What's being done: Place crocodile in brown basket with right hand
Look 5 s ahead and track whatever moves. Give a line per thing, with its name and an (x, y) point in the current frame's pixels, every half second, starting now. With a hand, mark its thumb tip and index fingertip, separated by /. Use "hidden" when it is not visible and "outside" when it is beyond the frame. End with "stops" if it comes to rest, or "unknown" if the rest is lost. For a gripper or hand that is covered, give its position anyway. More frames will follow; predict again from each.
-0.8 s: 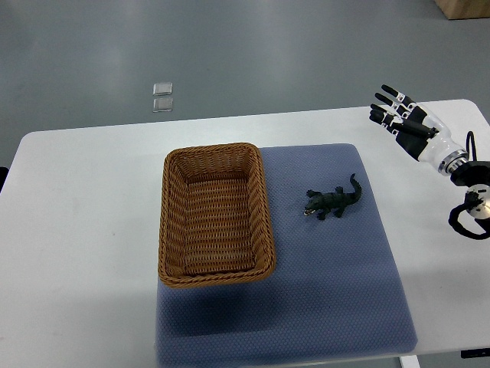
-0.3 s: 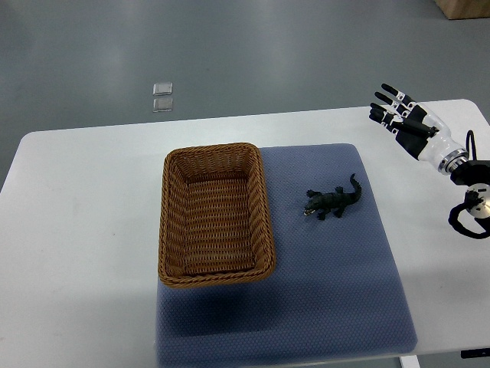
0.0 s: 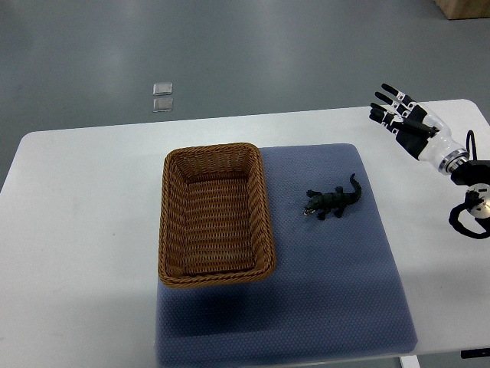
white and black robot hand: (392, 126)/(383, 86) (396, 113)/(387, 72) (396, 107)/(381, 61) (345, 136)/(327, 80) (350, 196)/(311, 151) (346, 220)/(298, 182) (343, 222)/(294, 189) (346, 220)/(300, 192) (348, 217)/(307, 193) (345, 215)/(309, 197) (349, 210)/(313, 197)

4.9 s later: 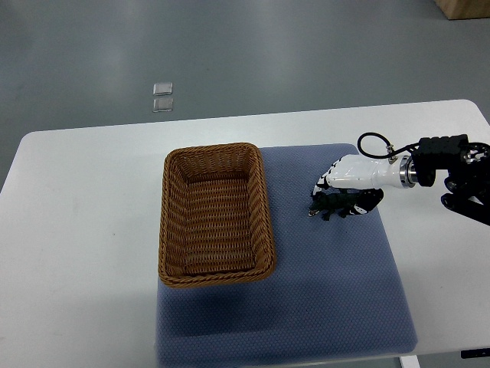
dark green toy crocodile: (337, 200) (338, 199) (339, 197) (334, 187) (300, 174) (251, 191) (212, 223) (210, 236) stops
white and black robot hand: (349, 211)/(312, 197) (347, 209)/(315, 197) (346, 207)/(317, 196) (341, 195)/(311, 184) (309, 182)/(275, 169) (262, 197)/(226, 188) (227, 226)/(185, 220) (238, 219)/(186, 196) (260, 162)/(227, 117) (290, 145)/(277, 103) (323, 127)/(330, 88)

